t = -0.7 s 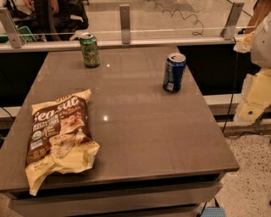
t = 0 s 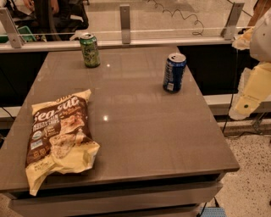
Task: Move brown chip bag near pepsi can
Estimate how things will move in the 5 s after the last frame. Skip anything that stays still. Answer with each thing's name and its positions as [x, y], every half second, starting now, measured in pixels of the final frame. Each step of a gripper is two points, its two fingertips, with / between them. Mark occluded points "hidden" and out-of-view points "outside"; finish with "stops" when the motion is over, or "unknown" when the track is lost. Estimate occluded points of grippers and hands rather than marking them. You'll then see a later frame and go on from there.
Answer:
brown chip bag: [61, 136] [61, 136] [61, 136] [61, 136] [61, 136] [61, 136] [61, 136] [61, 135] [61, 134] [63, 130] [76, 124]
robot gripper: [234, 117]/[233, 45] [199, 131]/[206, 60] [162, 153]/[174, 81] [135, 172]/[149, 99] [130, 175]/[147, 102] [104, 181]/[129, 111] [77, 185]/[111, 117] [71, 177]/[98, 125] [65, 169]/[84, 132] [67, 157]/[77, 136] [87, 145]/[92, 133]

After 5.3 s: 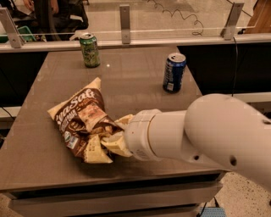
brown chip bag: [86, 121] [119, 122] [156, 122] [175, 119] [193, 115] [187, 109] [181, 106] [180, 106] [179, 107] [179, 110] [180, 111]
robot gripper: [102, 141]/[106, 130] [137, 140]/[141, 128] [175, 142]/[180, 130] [193, 137]/[197, 126] [210, 132]/[215, 122] [204, 125]/[208, 116] [196, 122]/[201, 113] [192, 124]/[199, 111] [188, 126]/[198, 108] [178, 141]/[216, 100] [188, 140]/[228, 89]

